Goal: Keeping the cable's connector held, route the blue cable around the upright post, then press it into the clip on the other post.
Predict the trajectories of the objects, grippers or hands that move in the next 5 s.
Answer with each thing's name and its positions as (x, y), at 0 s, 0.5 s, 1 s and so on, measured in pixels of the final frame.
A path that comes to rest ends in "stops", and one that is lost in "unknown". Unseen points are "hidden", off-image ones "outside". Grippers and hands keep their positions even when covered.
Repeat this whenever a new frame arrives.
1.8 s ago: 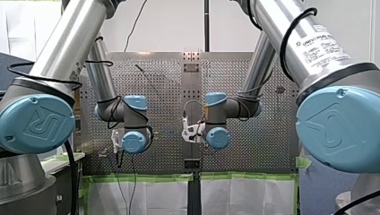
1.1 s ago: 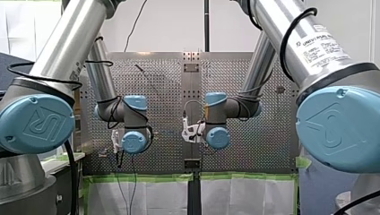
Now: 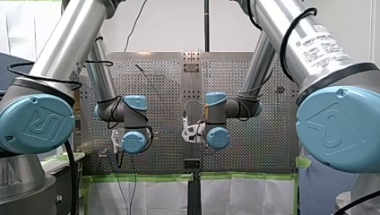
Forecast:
blue cable: (134, 162) (134, 162) (134, 162) (134, 162) (134, 165) (132, 169) (132, 168) (131, 163) (128, 154) (124, 144) (121, 135)
robot's left gripper: (149, 131) (149, 131) (149, 131) (149, 131) (149, 131) (143, 140) (143, 141) (144, 134) (136, 124) (127, 109) (126, 89)
robot's right gripper: (204, 127) (204, 127) (204, 127) (203, 128) (204, 146) (204, 146) (204, 146) (205, 133) (196, 107) (195, 87) (191, 84)

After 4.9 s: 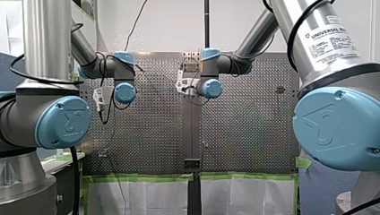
blue cable: (121, 136) (120, 130) (119, 123) (117, 121) (115, 122) (114, 129) (116, 134) (118, 137) (121, 137) (128, 137) (138, 139)
robot's left gripper: (126, 93) (126, 73) (126, 57) (126, 47) (122, 50) (122, 61) (130, 79) (131, 83) (130, 86) (132, 91) (133, 91)
robot's right gripper: (192, 86) (185, 75) (179, 61) (176, 45) (177, 48) (174, 59) (174, 75) (173, 85) (173, 90) (176, 107) (180, 129)

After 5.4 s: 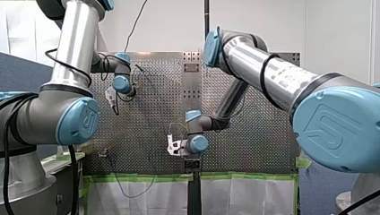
blue cable: (141, 138) (138, 135) (139, 134) (141, 134) (143, 132) (144, 129) (145, 126) (147, 125) (148, 124) stops
robot's left gripper: (134, 91) (134, 91) (134, 91) (134, 91) (134, 91) (134, 91) (133, 91) (133, 92) (135, 94) (132, 96) (130, 100)
robot's right gripper: (183, 149) (185, 161) (188, 174) (197, 183) (209, 188) (216, 189) (223, 172) (232, 166) (238, 172) stops

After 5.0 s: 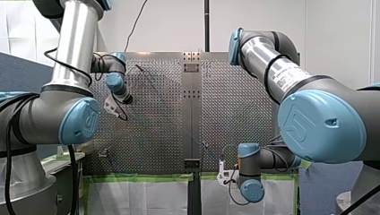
robot's left gripper: (130, 100) (125, 98) (124, 92) (127, 89) (128, 88) (127, 82) (126, 79) (125, 78) (123, 75) (128, 72) (124, 67)

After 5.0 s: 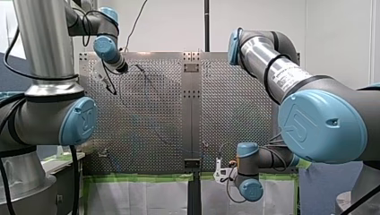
robot's left gripper: (124, 67) (128, 54) (131, 50) (135, 56) (136, 59) (135, 59) (135, 59) (135, 66) (129, 68) (119, 68) (126, 59)

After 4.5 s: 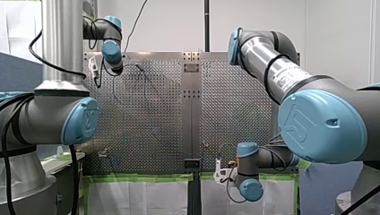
robot's left gripper: (119, 68) (126, 59) (129, 57) (130, 61) (129, 62) (130, 65) (131, 71) (130, 75) (128, 69) (130, 68) (129, 65)

